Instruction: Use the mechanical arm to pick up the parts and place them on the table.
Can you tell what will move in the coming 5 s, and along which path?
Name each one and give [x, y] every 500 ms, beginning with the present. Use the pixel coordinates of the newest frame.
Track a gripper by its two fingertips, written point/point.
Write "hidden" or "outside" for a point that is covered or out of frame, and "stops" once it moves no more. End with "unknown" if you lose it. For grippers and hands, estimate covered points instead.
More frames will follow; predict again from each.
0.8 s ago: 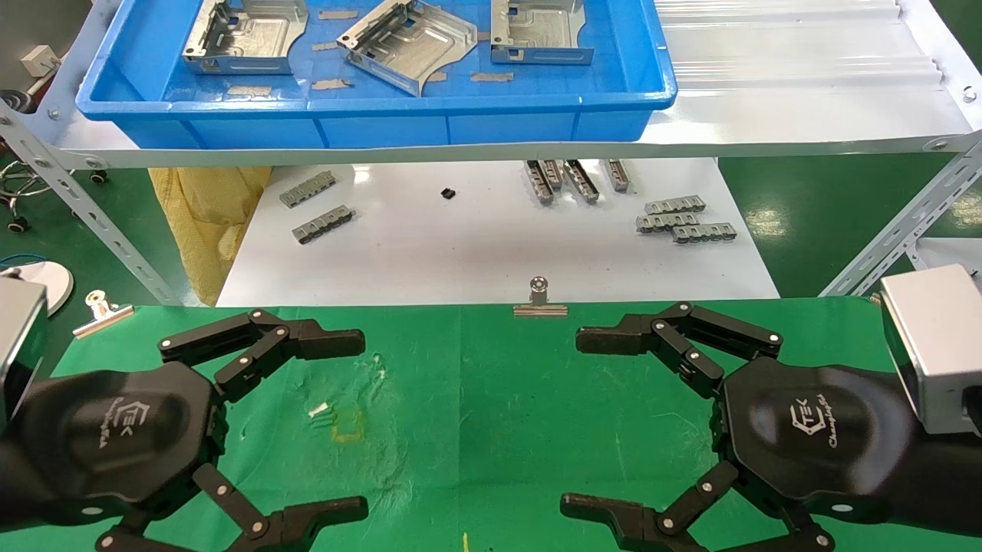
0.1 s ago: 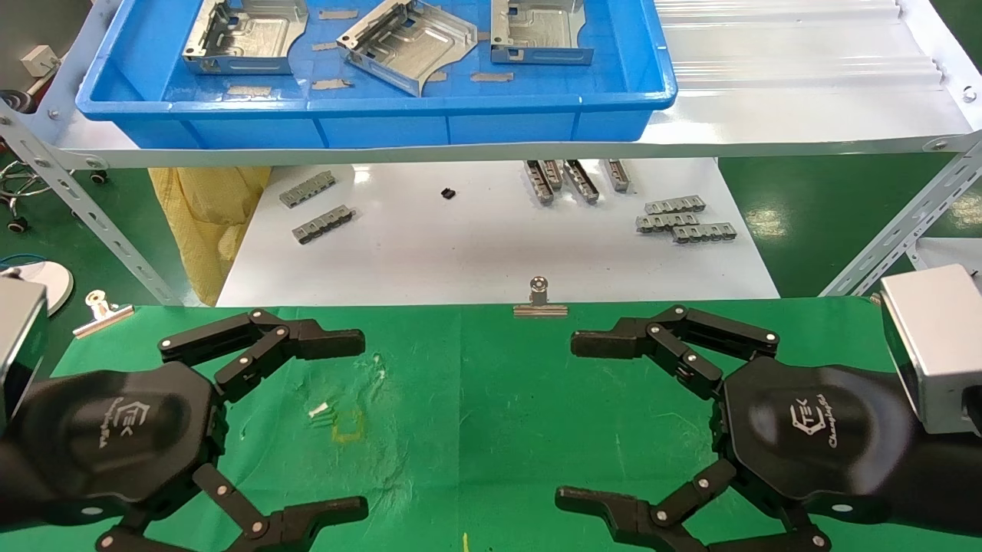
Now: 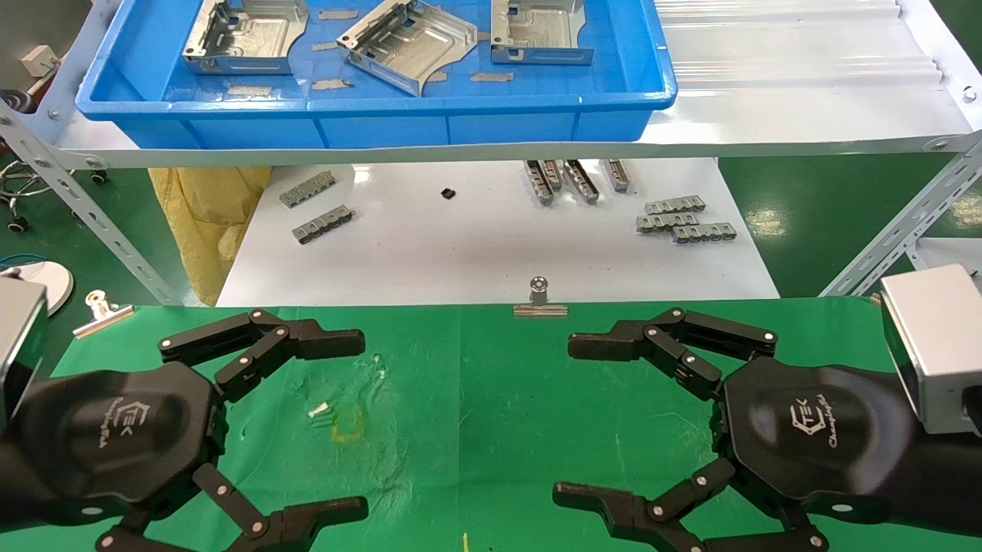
stamped silver metal bracket: [410, 44] [410, 44] [410, 44] [410, 44] [410, 44] [410, 44] [410, 44] [413, 44] [423, 21] [452, 63] [404, 264]
robot's left gripper: [368, 478]/[363, 344] [368, 478]/[363, 344] [372, 450]/[363, 322] [412, 158]/[373, 80] [437, 25]/outside [418, 37]/[366, 1] [407, 32]/[365, 2] [396, 28]/[376, 13] outside outside [380, 220]/[378, 207]
robot's right gripper: [622, 474]/[621, 358] [608, 448]/[609, 375] [600, 420]/[601, 398] [600, 412]/[600, 405] [600, 412]/[600, 405] [600, 412]/[600, 405] [600, 412]/[600, 405] [600, 412]/[600, 405] [600, 412]/[600, 405] [601, 422]/[601, 396] [609, 450]/[609, 374]

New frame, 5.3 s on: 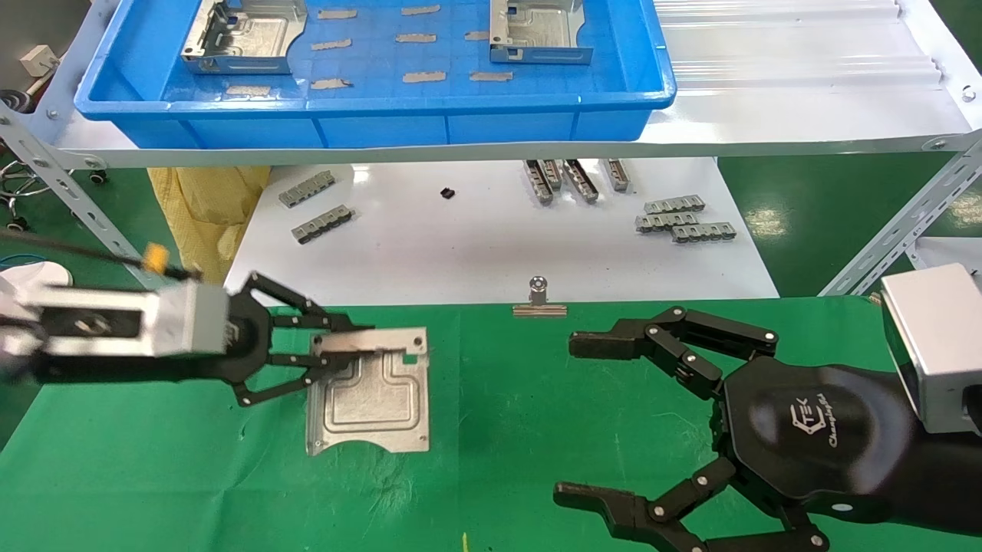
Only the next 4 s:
stamped silver metal bracket: [368, 389] [351, 405] stops
robot's left gripper: [368, 322]/[367, 310] [352, 366]/[352, 356] [358, 364]/[357, 348] [368, 359]/[360, 319] [366, 364]/[352, 303] [368, 355]/[350, 286] [368, 356]/[349, 278] [367, 387]/[351, 292] [368, 464]/[361, 336]
robot's right gripper: [617, 466]/[616, 363] [627, 481]/[625, 354] stops

